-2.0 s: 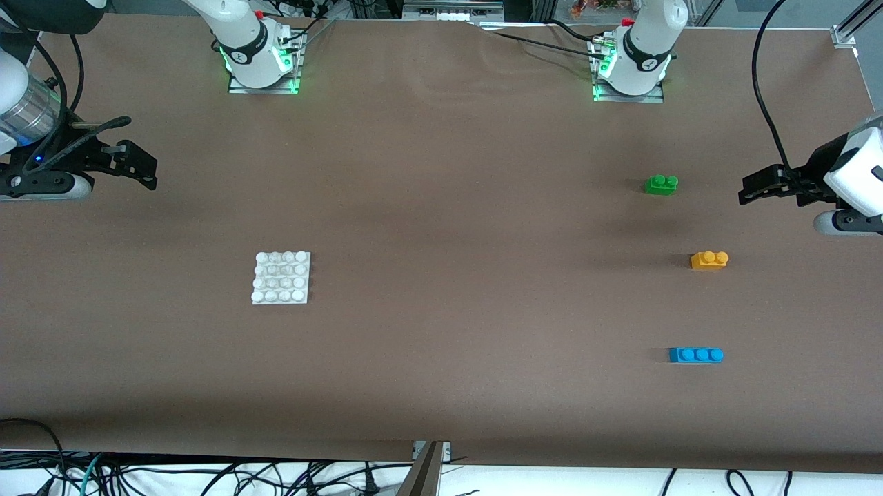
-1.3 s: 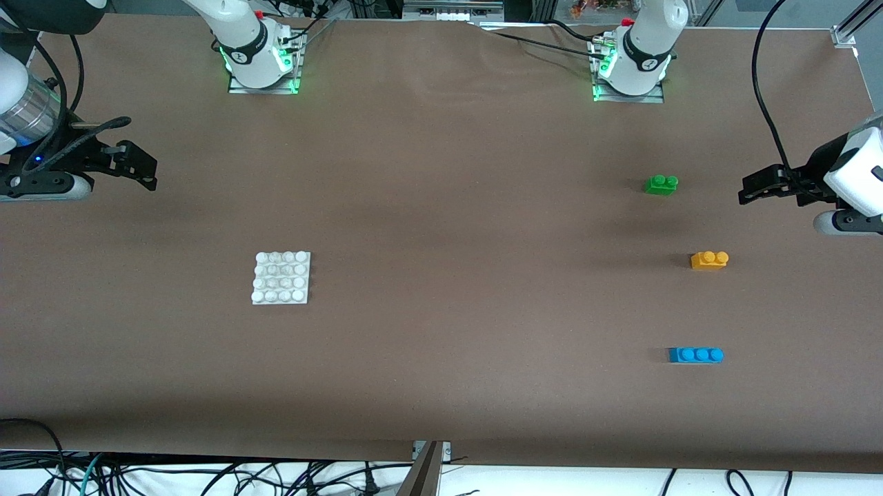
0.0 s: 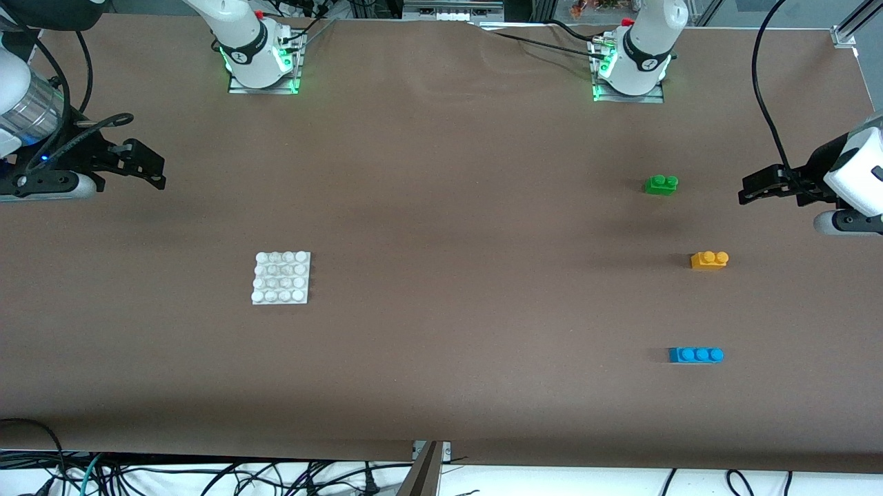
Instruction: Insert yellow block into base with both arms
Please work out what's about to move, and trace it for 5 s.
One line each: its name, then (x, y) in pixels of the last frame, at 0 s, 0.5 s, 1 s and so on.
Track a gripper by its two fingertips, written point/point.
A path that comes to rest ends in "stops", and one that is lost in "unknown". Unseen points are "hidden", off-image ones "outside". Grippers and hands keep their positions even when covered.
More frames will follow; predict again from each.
robot's right gripper: (106, 186)/(160, 184) (106, 186)/(160, 184) (106, 186)/(160, 184) (106, 186)/(160, 184) (105, 187)/(160, 185) (104, 189)/(159, 187) (95, 199)/(150, 198) (109, 211)/(162, 209) (169, 254)/(214, 252) (216, 273)/(255, 271) (237, 272)/(273, 271)

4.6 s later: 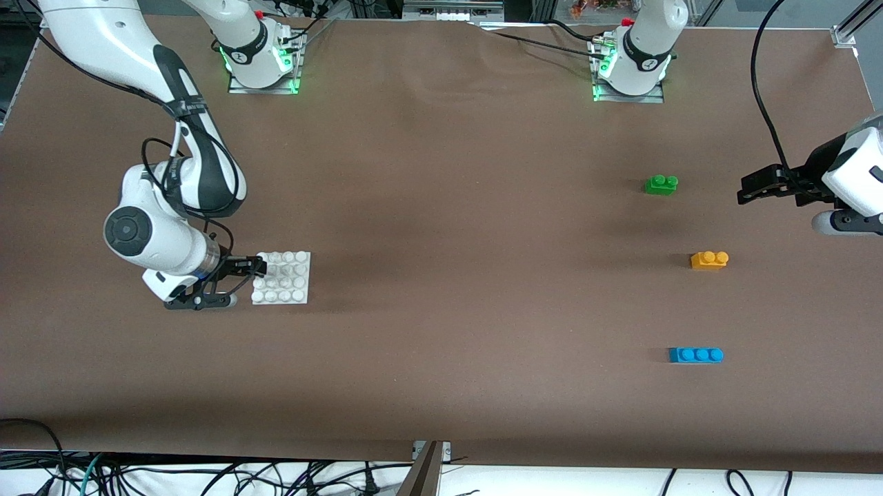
white studded base plate: (281, 278) (281, 278) (281, 278) (281, 278) (281, 278) (290, 278) (318, 275) (354, 273) (381, 266) (409, 259) (433, 252)
robot's right gripper: (223, 274)/(261, 273) (239, 272)/(275, 271) (243, 274)/(277, 274) (245, 277)/(277, 277) (251, 277)/(278, 276) (258, 278)/(283, 277) (283, 276)/(308, 274) (328, 270)/(352, 270) (354, 270)/(378, 268) (378, 263)/(401, 260) (409, 252)/(431, 250)

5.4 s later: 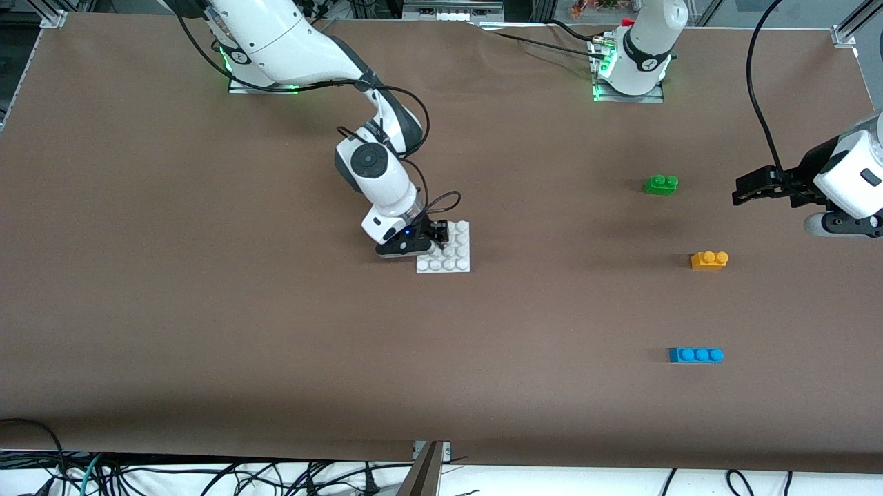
white studded base plate: (443, 247) (457, 245) stops
robot's left gripper: (736, 199)/(789, 201) (734, 200)/(788, 202) (734, 200)/(787, 202) (735, 200)/(789, 202) (734, 201)/(787, 202) (734, 211)/(783, 210) (728, 244)/(771, 245) (722, 259)/(761, 260) (710, 269)/(747, 272) (703, 266)/(739, 272) (697, 263)/(732, 269)
robot's right gripper: (418, 248)/(441, 246) (430, 242)/(457, 239) (436, 240)/(463, 238) (432, 244)/(461, 242) (364, 261)/(403, 263) (243, 230)/(291, 233) (158, 182)/(208, 184) (129, 173)/(179, 176) (120, 168)/(173, 170) (109, 165)/(163, 168) (109, 168)/(163, 171)

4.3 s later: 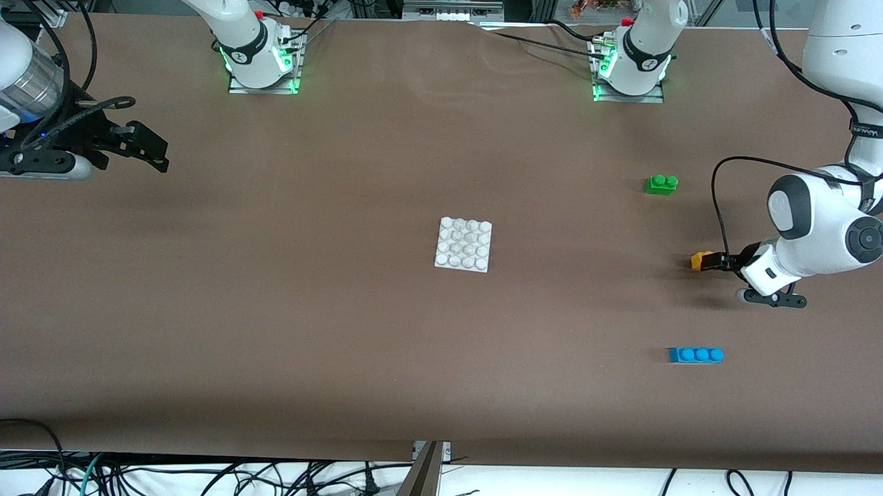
yellow block: (709, 260) (709, 260) (709, 260) (709, 260) (715, 257) (686, 258) (610, 252) (551, 247) (513, 245) (483, 240) (474, 237)
robot's left gripper: (704, 267)/(740, 272) (698, 264)/(733, 270) (696, 262)/(731, 268) (694, 261)/(727, 267) (698, 260)/(723, 263) (685, 260)/(713, 265) (594, 255)/(623, 260) (524, 245)/(552, 251) (483, 245)/(509, 252) (460, 237)/(485, 242) (451, 235)/(476, 240)

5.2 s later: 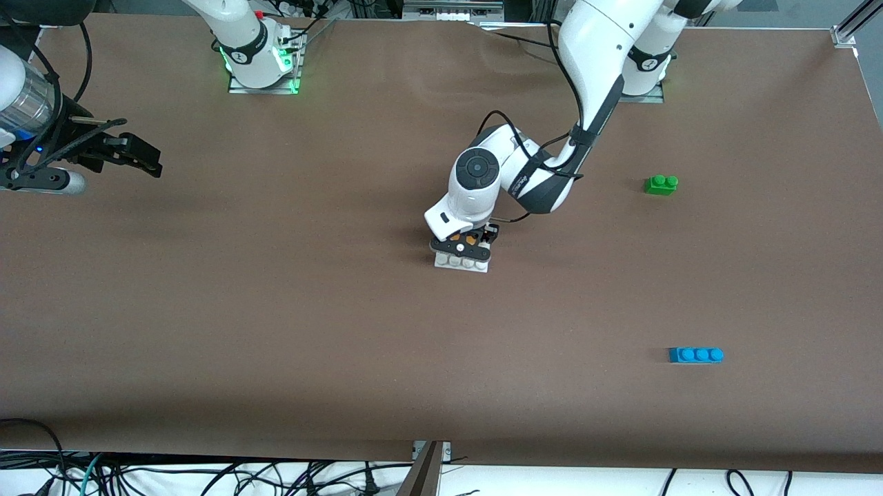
robot's left gripper: (450, 235)/(475, 240) (450, 234)/(475, 240) (450, 235)/(475, 240) (450, 235)/(475, 240) (450, 235)/(475, 239) (452, 234)/(477, 238) (447, 233)/(479, 236) (445, 235)/(481, 238) (487, 242)/(531, 243) (612, 235)/(664, 232) (711, 216)/(766, 217)

